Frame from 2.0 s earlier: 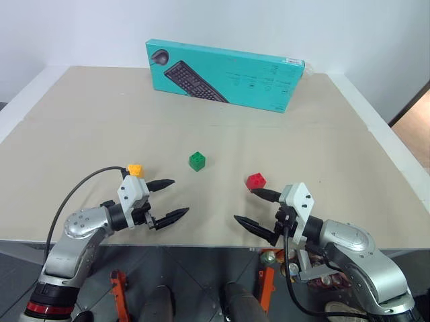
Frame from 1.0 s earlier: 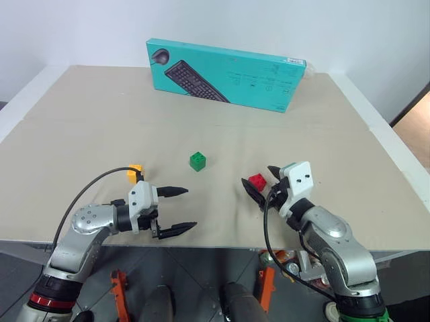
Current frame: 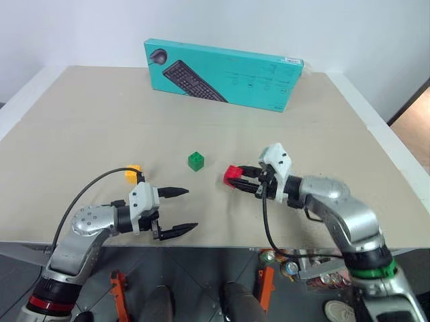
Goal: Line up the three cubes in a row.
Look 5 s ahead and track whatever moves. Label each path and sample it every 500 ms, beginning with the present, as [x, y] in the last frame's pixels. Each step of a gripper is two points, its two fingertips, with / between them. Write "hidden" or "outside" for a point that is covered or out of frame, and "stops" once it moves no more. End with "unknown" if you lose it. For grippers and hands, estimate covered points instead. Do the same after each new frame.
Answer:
red cube: [233, 176] [233, 186] [232, 191] stops
green cube: [197, 161] [197, 161] [197, 161] [197, 161] [197, 161] [197, 161] [197, 160] [198, 157] [202, 154] [196, 191] [200, 192]
left gripper: [189, 191]/[198, 223] [189, 192]/[199, 224] [185, 188]/[196, 218] [183, 186]/[195, 215] [178, 175]/[193, 199] [169, 155]/[189, 172] [184, 151]/[201, 167] [191, 149]/[204, 162] [199, 146]/[209, 158] [197, 182]/[202, 197] [202, 182]/[207, 197]
right gripper: [237, 167]/[226, 179] [233, 176]/[229, 191] [231, 181]/[229, 197] [230, 181]/[230, 201] [226, 166]/[222, 191] [223, 147]/[210, 175] [226, 143]/[210, 168] [226, 141]/[209, 168] [226, 142]/[210, 169] [227, 164]/[219, 195] [228, 167]/[222, 200]

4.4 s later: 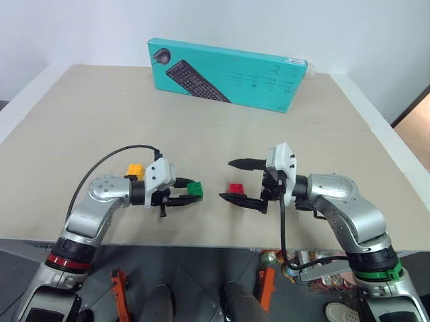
green cube: [195, 191] [199, 192] [202, 192] stops
yellow cube: [135, 173] [135, 173] [135, 173] [135, 173] [135, 173] [135, 173] [140, 176] [152, 184] [164, 197] [171, 196] [174, 196]
left gripper: [196, 182]/[202, 197] [201, 182]/[206, 197] [204, 182]/[209, 198] [206, 180]/[209, 205] [168, 173]/[181, 188] [129, 167]/[153, 170] [126, 168]/[151, 171] [145, 175]/[163, 184] [166, 188]/[174, 202] [175, 187]/[180, 203] [178, 187]/[183, 203]
right gripper: [227, 163]/[218, 194] [228, 167]/[222, 199] [229, 169]/[223, 202] [230, 170]/[223, 203] [228, 166]/[220, 197] [226, 161]/[217, 191] [228, 159]/[218, 189] [229, 159]/[219, 190] [230, 160]/[220, 190] [233, 162]/[222, 193] [234, 163]/[223, 193]

